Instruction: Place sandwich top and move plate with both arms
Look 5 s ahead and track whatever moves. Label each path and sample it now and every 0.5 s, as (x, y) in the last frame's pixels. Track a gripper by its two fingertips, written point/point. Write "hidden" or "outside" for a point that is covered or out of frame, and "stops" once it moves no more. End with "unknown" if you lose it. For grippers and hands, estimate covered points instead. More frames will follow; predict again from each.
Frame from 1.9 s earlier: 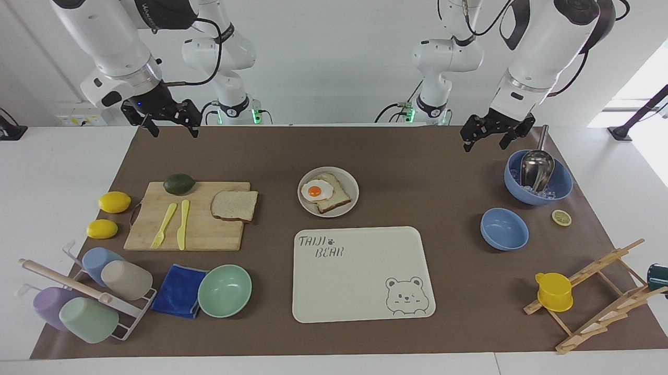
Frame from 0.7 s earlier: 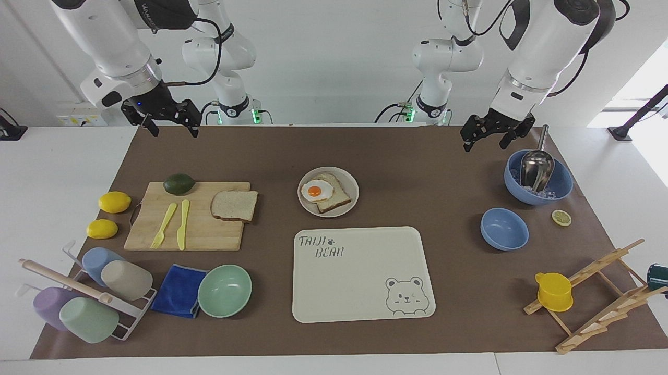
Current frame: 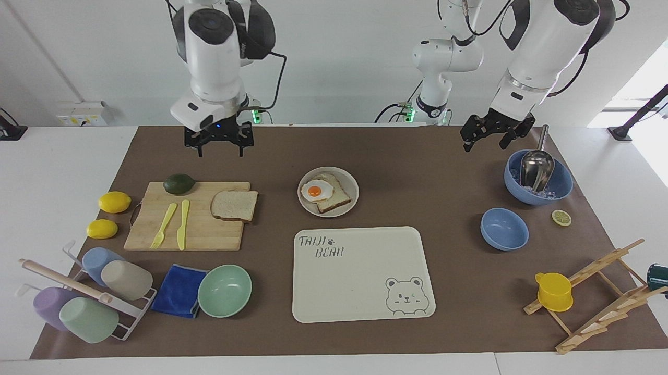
top bread slice: (234, 205) (234, 205) (234, 205) (234, 205) (234, 205) (243, 203) (277, 193) (315, 184) (321, 186) stops
robot's right gripper: (225, 174)/(258, 177) (242, 199)/(271, 203) (233, 205)/(261, 209) (234, 203)/(261, 207) (236, 201)/(259, 204) (248, 198)/(255, 199) (295, 177)/(299, 177) (323, 171)/(327, 171) (330, 174)/(335, 174) (319, 174)/(344, 173) (265, 178)/(297, 181)

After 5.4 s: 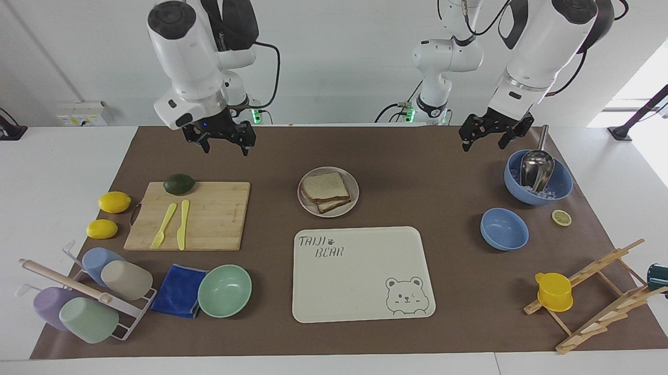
round white plate: (328, 192) (328, 192) (328, 192) (328, 192) (328, 192) (328, 192) (328, 192) (327, 191) (327, 190) (331, 190) (341, 194)
robot's left gripper: (468, 149)/(501, 146) (467, 147)/(500, 145) (457, 149)/(489, 148) (412, 165)/(442, 165) (369, 180)/(396, 181) (353, 181)/(378, 182) (347, 184)/(366, 185) (348, 187)/(359, 187) (350, 187)/(353, 187) (353, 187)/(355, 187) (369, 187)/(371, 187)
robot's right gripper: (209, 150)/(244, 152) (196, 134)/(232, 136) (180, 140)/(216, 142) (180, 138)/(216, 140) (171, 139)/(207, 141) (169, 141)/(205, 142) (154, 143)/(190, 143) stops

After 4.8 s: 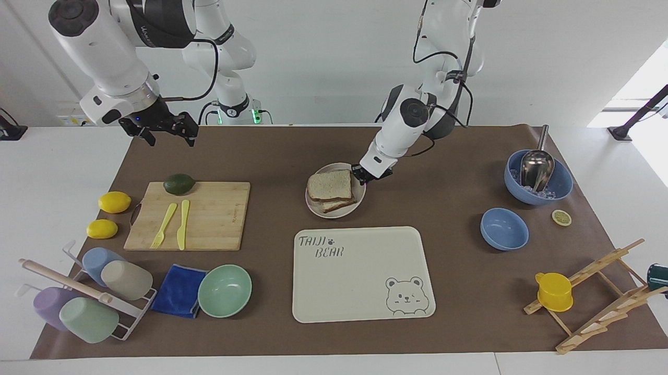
top bread slice: (330, 185) (342, 194) (360, 218) (360, 247) (363, 261) (366, 267) stops
round white plate: (335, 191) (348, 198) (365, 222) (365, 250) (368, 265) (368, 271) stops
bottom bread slice with fried egg: (334, 193) (347, 201) (364, 226) (364, 254) (368, 269) (369, 274) stops
robot's left gripper: (360, 185)/(362, 185) (375, 190)/(376, 190) (395, 211)/(396, 210) (394, 237)/(396, 237) (397, 254)/(399, 253) (395, 257)/(398, 256) (396, 260)/(417, 254) (422, 257)/(447, 250) (458, 230)/(486, 223) (469, 199)/(500, 193) (481, 159)/(514, 156)

